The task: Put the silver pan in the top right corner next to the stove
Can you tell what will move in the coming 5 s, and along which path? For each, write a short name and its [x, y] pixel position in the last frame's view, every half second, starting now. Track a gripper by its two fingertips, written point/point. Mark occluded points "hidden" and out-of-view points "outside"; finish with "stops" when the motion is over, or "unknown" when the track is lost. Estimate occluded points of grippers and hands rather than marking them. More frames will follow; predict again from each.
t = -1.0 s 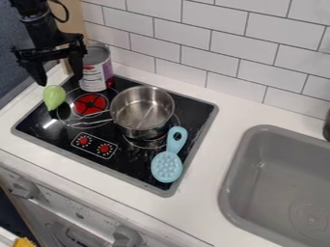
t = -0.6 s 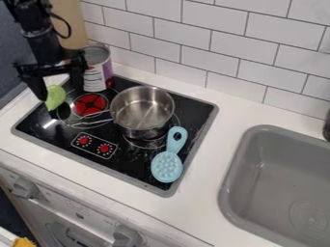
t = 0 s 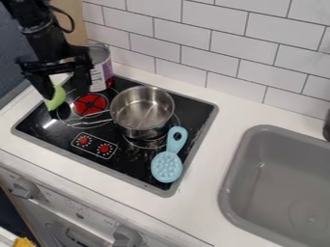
silver pan: [140, 112] [139, 112] [135, 112] [131, 111] [131, 102] [148, 86] [205, 97] [229, 112] [230, 113] [231, 115] [232, 115]
black robot gripper: [50, 99]/[83, 95] [77, 105]/[112, 97] [87, 109]/[110, 104] [96, 113]/[108, 110] [104, 108]/[110, 106] [120, 93]/[126, 91] [171, 100]/[177, 98] [193, 113]/[201, 112] [187, 112]/[205, 113] [180, 112]/[209, 113] [177, 111]/[212, 113]

